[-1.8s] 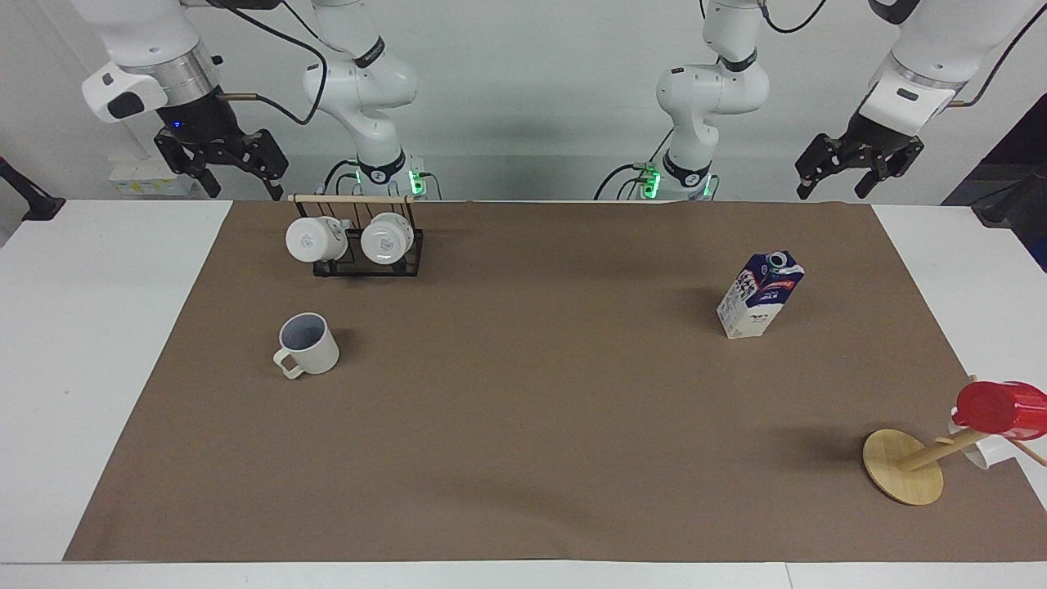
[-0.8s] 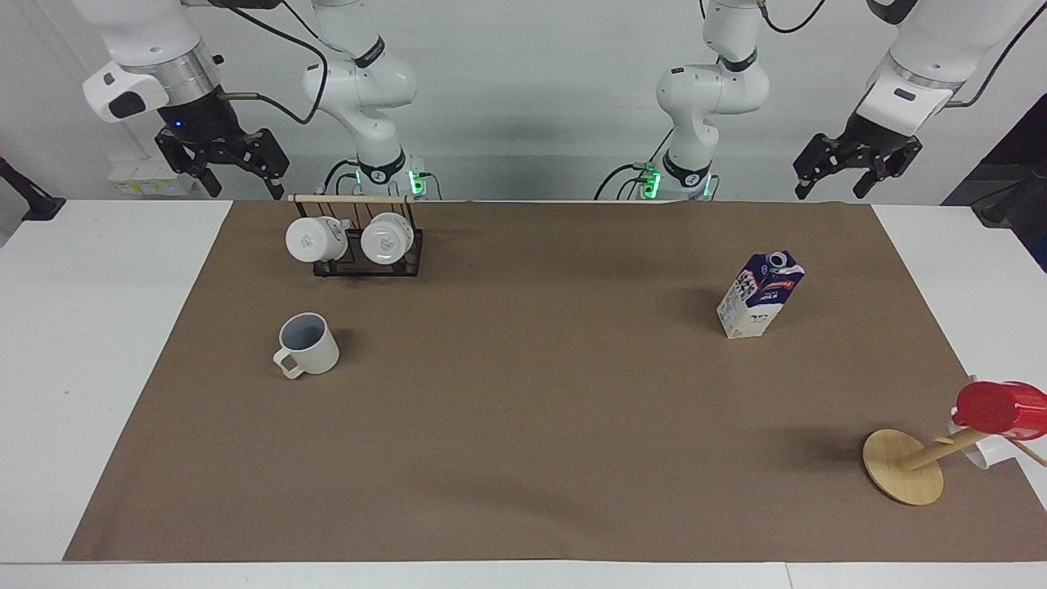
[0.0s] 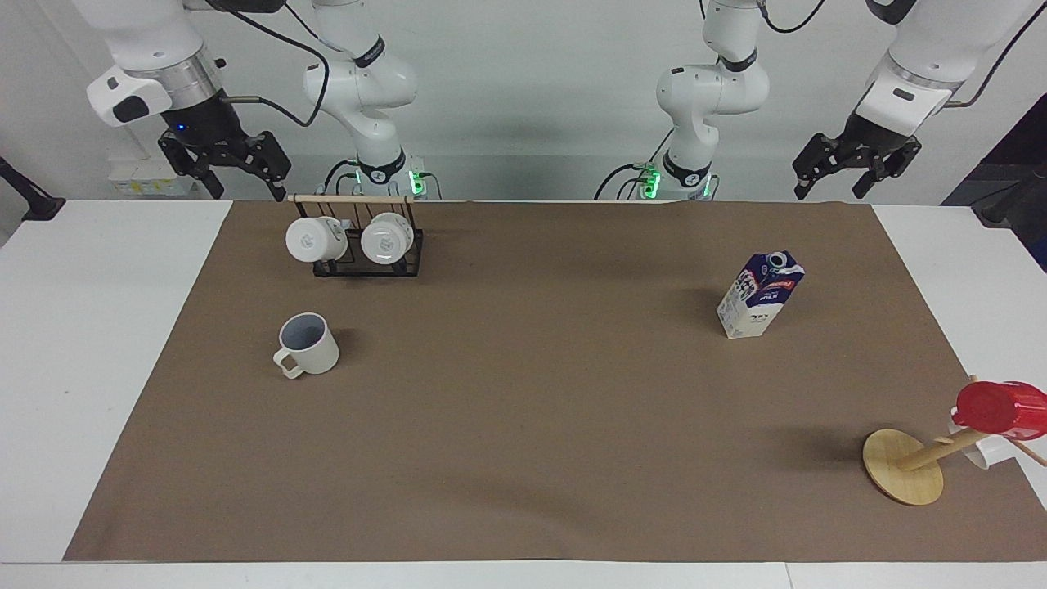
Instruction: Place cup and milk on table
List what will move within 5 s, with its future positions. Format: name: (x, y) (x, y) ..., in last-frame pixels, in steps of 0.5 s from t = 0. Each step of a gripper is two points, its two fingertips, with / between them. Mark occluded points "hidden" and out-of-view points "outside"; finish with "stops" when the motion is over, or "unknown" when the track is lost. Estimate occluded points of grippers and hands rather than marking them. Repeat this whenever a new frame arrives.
white mug with dark interior: (308, 344) (308, 344) (308, 344) (308, 344) (308, 344) (308, 344) (308, 344) (308, 351) (305, 357) (356, 349) (421, 342)
robot's left gripper: (803, 195)/(856, 193) (803, 195)/(856, 193) (802, 195)/(856, 193) (802, 195)/(856, 194) (799, 197)/(853, 196) (798, 198)/(852, 196) (798, 198)/(852, 196) (799, 198)/(852, 196) (798, 198)/(852, 197) (797, 201)/(850, 199) (782, 218)/(833, 217)
robot's right gripper: (220, 195)/(278, 197) (224, 199)/(281, 201) (243, 225)/(298, 228) (271, 284)/(323, 287) (289, 333)/(338, 336) (300, 346)/(346, 349) (308, 348)/(344, 349) (326, 351)/(328, 351) (324, 354)/(326, 355) (368, 347)/(371, 348) (438, 342)/(440, 343)

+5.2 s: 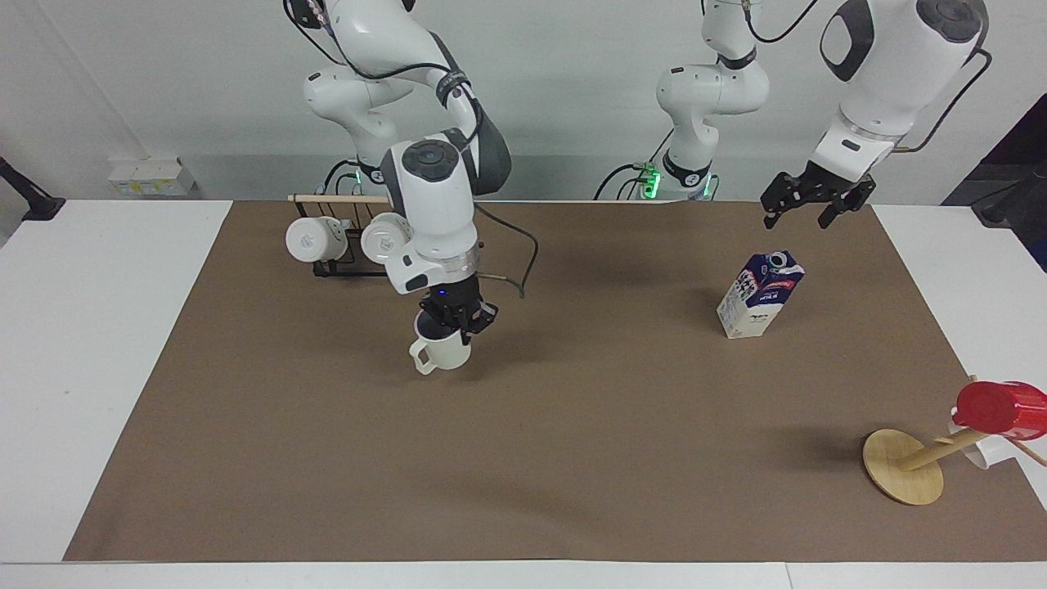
white mug with dark interior: (442, 340) (508, 343) (516, 341) (514, 336) stops
blue and white milk carton: (761, 294) (761, 294) (761, 294) (759, 294) (766, 294) (767, 293) (685, 283) (612, 300) (591, 313) stops
robot's left gripper: (770, 225)/(820, 225) (752, 253)/(799, 252) (749, 268)/(790, 266) (759, 271)/(780, 271) (769, 268)/(790, 267) (776, 267)/(798, 266) (686, 254)/(707, 252) (607, 274)/(628, 272) (586, 287)/(607, 286) (577, 287)/(608, 285) (575, 281)/(621, 277)
robot's right gripper: (463, 342)/(466, 342) (529, 345)/(532, 345) (535, 343)/(537, 343) (533, 337)/(535, 337) (523, 333)/(537, 335) (507, 307)/(552, 315) (437, 276)/(487, 283) (336, 250)/(388, 255) (274, 240)/(327, 244) (242, 233)/(296, 238) (229, 203)/(285, 207)

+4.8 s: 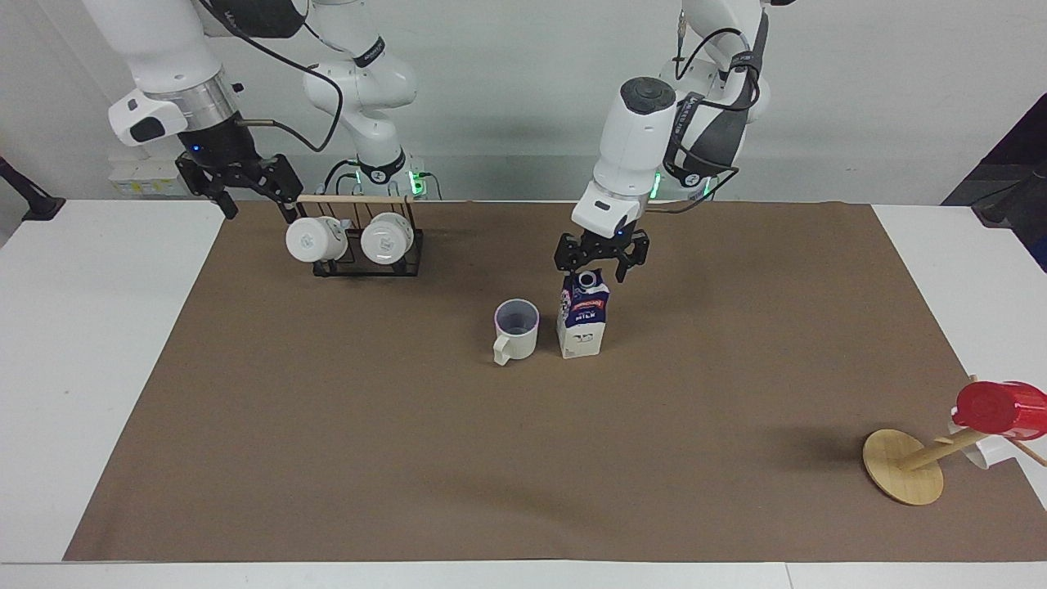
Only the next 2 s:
robot's left gripper: (570, 284)/(616, 280) (622, 258)/(671, 253) (722, 225)/(777, 223) (778, 205)/(835, 205) (796, 198)/(853, 199)
robot's right gripper: (234, 217)/(290, 221) (223, 177)/(281, 181) stops

